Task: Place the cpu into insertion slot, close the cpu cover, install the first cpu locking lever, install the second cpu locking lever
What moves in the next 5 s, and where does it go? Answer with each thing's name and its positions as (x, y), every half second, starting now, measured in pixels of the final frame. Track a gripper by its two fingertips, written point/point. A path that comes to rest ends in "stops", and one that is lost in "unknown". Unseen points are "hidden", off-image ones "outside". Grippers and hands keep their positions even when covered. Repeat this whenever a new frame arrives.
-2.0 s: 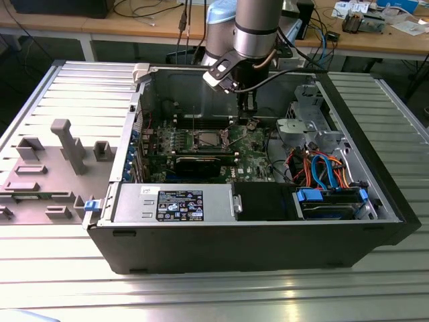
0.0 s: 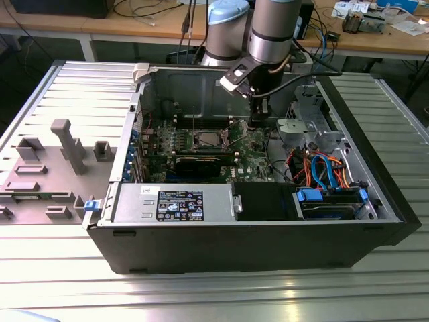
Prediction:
metal CPU socket cover: (235, 133) (235, 132) (234, 132) (233, 131) (231, 131) (230, 130) (228, 130) (227, 130) (224, 130) (216, 135) (210, 139)
gripper: (253, 127)/(253, 126) (252, 127)/(252, 127) (249, 127)/(249, 127) (246, 127)/(246, 127) (243, 127)/(243, 127) (240, 127)/(240, 127) (238, 127)/(238, 127) (236, 127)/(236, 127) (234, 127)/(234, 127) (229, 127)/(229, 127) (224, 127)/(224, 127)

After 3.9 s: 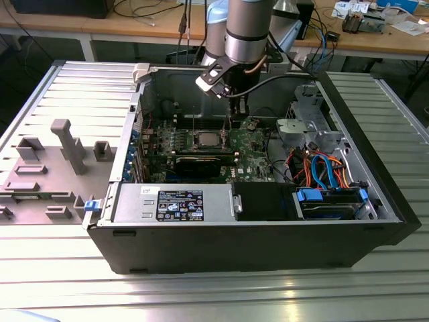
metal CPU socket cover: (225, 129) (218, 134) (210, 139) stops
gripper: (234, 127)/(234, 127) (230, 127)/(230, 127) (225, 127)/(225, 127) (221, 127)/(221, 127) (216, 127)/(216, 127) (212, 128)/(212, 127) (211, 128)/(211, 127) (211, 128)/(211, 128) (210, 128)/(210, 127) (211, 125)/(211, 125) (211, 123)/(211, 123)

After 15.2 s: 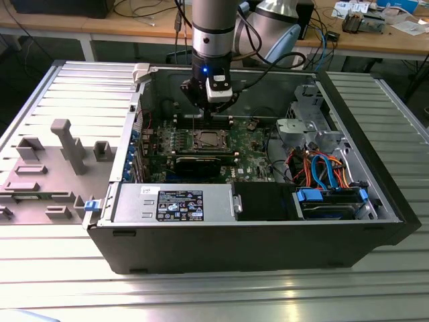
gripper: (208, 122)/(208, 122) (208, 122)/(207, 122) (203, 123)/(203, 123) (202, 122)/(202, 122) (202, 121)/(202, 121) (202, 121)/(202, 120) (202, 120)/(202, 120) (202, 120)/(202, 120) (202, 120)/(202, 120) (200, 120)/(199, 120) (198, 119)/(198, 119)

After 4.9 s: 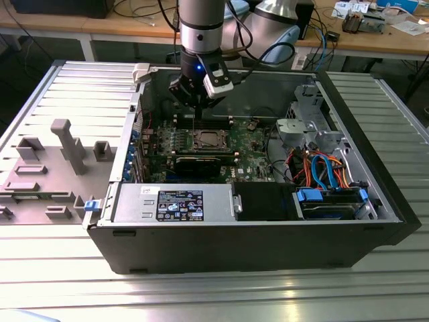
gripper: (198, 119)/(198, 119) (198, 120)/(198, 120) (198, 120)/(198, 120) (198, 120)/(198, 120) (197, 120)/(197, 120) (193, 120)/(193, 120) (192, 120)/(192, 120) (190, 120)/(189, 120) stops

